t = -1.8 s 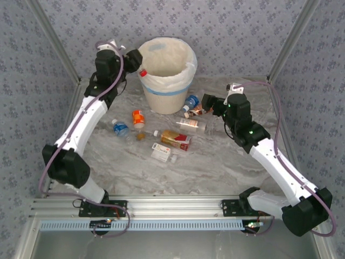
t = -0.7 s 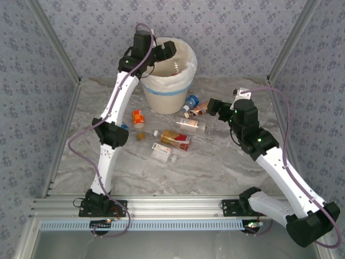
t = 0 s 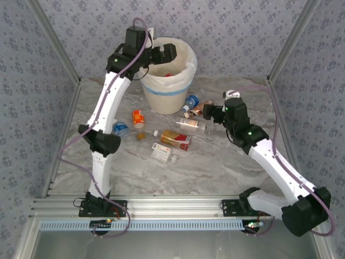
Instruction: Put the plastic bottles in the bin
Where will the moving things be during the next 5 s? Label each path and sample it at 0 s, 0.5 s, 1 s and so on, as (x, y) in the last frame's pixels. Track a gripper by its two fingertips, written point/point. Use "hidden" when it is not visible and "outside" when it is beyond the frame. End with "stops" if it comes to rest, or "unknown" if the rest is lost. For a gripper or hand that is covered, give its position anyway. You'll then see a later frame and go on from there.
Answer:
clear square bottle with white label: (163, 154) (163, 154) (163, 154) (163, 154) (159, 149) (156, 145) (163, 122) (171, 71) (169, 47) (172, 60) (174, 70)
robot's left gripper: (154, 55)/(173, 51) (142, 71)/(160, 69) (110, 98)/(128, 91) (92, 125)/(109, 113) (91, 132)/(105, 117) (85, 129)/(100, 114) (87, 135)/(102, 120) (88, 135)/(104, 121) (91, 134)/(108, 122) (94, 135)/(111, 122) (99, 137)/(115, 125)
robot's right gripper: (208, 106)/(229, 108) (188, 128)/(206, 122) (162, 155)/(174, 141) (152, 159)/(161, 145) (154, 161)/(161, 150) (154, 155)/(161, 144) (157, 126)/(167, 117) (165, 77)/(176, 71) (164, 49)/(176, 44) (167, 58)/(185, 51) (167, 62)/(187, 53)

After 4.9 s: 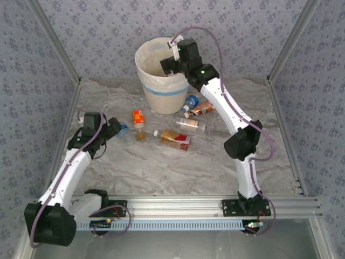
water bottle with light blue label: (123, 132) (123, 132) (124, 132) (124, 132) (124, 131) (122, 126) (126, 92) (136, 75) (147, 64) (156, 57) (153, 64)
robot's left gripper: (99, 137)/(115, 125) (103, 138)/(118, 126) (111, 140)/(126, 128) (118, 140)/(132, 131) (119, 137)/(130, 131) (118, 130)/(128, 126) (121, 98)/(131, 94) (128, 59)/(138, 55) (140, 44)/(150, 40) (143, 49)/(162, 44) (143, 59)/(162, 55)
robot's right gripper: (166, 61)/(186, 52) (177, 74)/(198, 68) (188, 85)/(209, 83) (195, 97)/(215, 96) (196, 98)/(217, 99) (198, 100)/(218, 101) (202, 101)/(222, 104) (208, 101)/(228, 105) (212, 103)/(233, 107) (215, 104)/(236, 109) (210, 111)/(231, 112)

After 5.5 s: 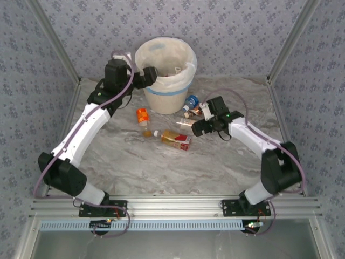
clear bottle with beige label: (194, 126) (193, 126) (192, 127) (194, 124) (196, 116) (192, 90) (181, 61) (170, 54) (164, 72) stops
robot's left gripper: (133, 75)/(152, 70) (110, 94)/(127, 86) (108, 103)/(126, 95) (109, 105)/(126, 97) (109, 108)/(126, 98) (108, 113)/(123, 102) (102, 115)/(118, 104) (102, 118)/(117, 107) (104, 120)/(120, 109) (110, 121)/(125, 110) (123, 125)/(138, 117)
robot's right gripper: (196, 129)/(213, 122) (192, 128)/(202, 117) (192, 135)/(197, 125) (195, 136)/(200, 128) (197, 129)/(204, 121) (189, 104)/(196, 97) (177, 62)/(186, 59) (164, 52)/(176, 51) (165, 54)/(181, 52) (181, 71)/(200, 68) (205, 96)/(225, 97)

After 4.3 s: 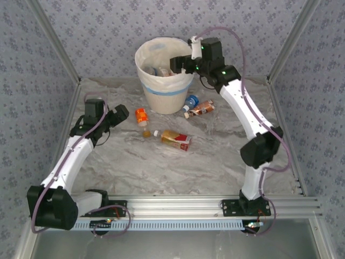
bottle with orange label: (142, 120) (142, 120) (142, 120) (143, 120) (143, 120) (141, 119) (136, 109) (130, 82) (145, 58) (157, 44) (158, 69)
robot's left gripper: (109, 122)/(124, 111) (116, 122)/(131, 113) (132, 130)/(148, 124) (134, 124)/(151, 121) (138, 121)/(149, 120) (138, 121)/(148, 120) (130, 110)/(141, 109) (126, 79)/(137, 77) (148, 49)/(159, 50) (147, 35)/(162, 35) (142, 50)/(162, 51)
robot's right gripper: (172, 61)/(191, 58) (197, 85)/(217, 84) (210, 102)/(230, 105) (211, 103)/(231, 105) (211, 103)/(231, 106) (210, 104)/(231, 106) (210, 104)/(231, 106) (209, 102)/(229, 105) (209, 102)/(229, 105) (210, 102)/(231, 105) (207, 104)/(227, 105)

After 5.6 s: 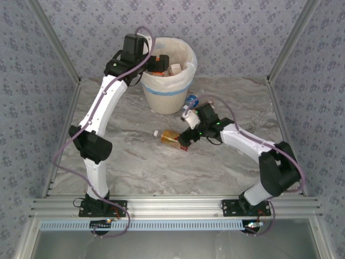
bottle with gold and red label: (174, 139) (174, 139) (175, 137) (177, 129) (179, 93) (180, 43) (175, 48) (174, 61) stops
robot's left gripper: (145, 58)/(165, 60) (137, 66)/(158, 66) (131, 66)/(151, 64) (112, 74)/(131, 68) (88, 103)/(108, 93) (89, 109)/(108, 98) (87, 112)/(106, 101) (90, 113)/(109, 102) (96, 114)/(114, 104) (97, 116)/(115, 106) (97, 116)/(115, 106)
robot's right gripper: (180, 138)/(192, 127) (174, 146)/(183, 134) (174, 145)/(180, 136) (176, 138)/(182, 129) (176, 98)/(185, 90) (176, 49)/(187, 43) (170, 55)/(187, 47) (183, 59)/(204, 53) (216, 86)/(232, 95) (208, 99)/(218, 111) (207, 101)/(215, 111)

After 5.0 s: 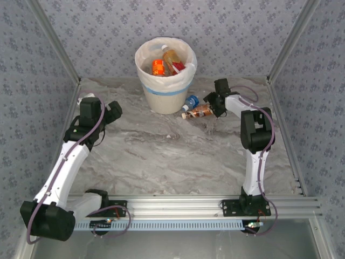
brown coffee bottle: (198, 112) (194, 116) (187, 127) (183, 133) (182, 133) (171, 94) (165, 47) (165, 65) stops
robot's left gripper: (97, 116)/(115, 106) (105, 120)/(122, 111) (114, 124)/(129, 115) (115, 131)/(130, 120) stops
robot's right gripper: (207, 101)/(215, 111) (202, 107)/(209, 116) (189, 110)/(203, 115) (177, 138)/(191, 133) (178, 137)/(186, 133) (165, 100)/(175, 95) (159, 53)/(169, 50) (161, 63)/(180, 58) (209, 67)/(225, 77) (198, 86)/(210, 97) (194, 94)/(204, 102)

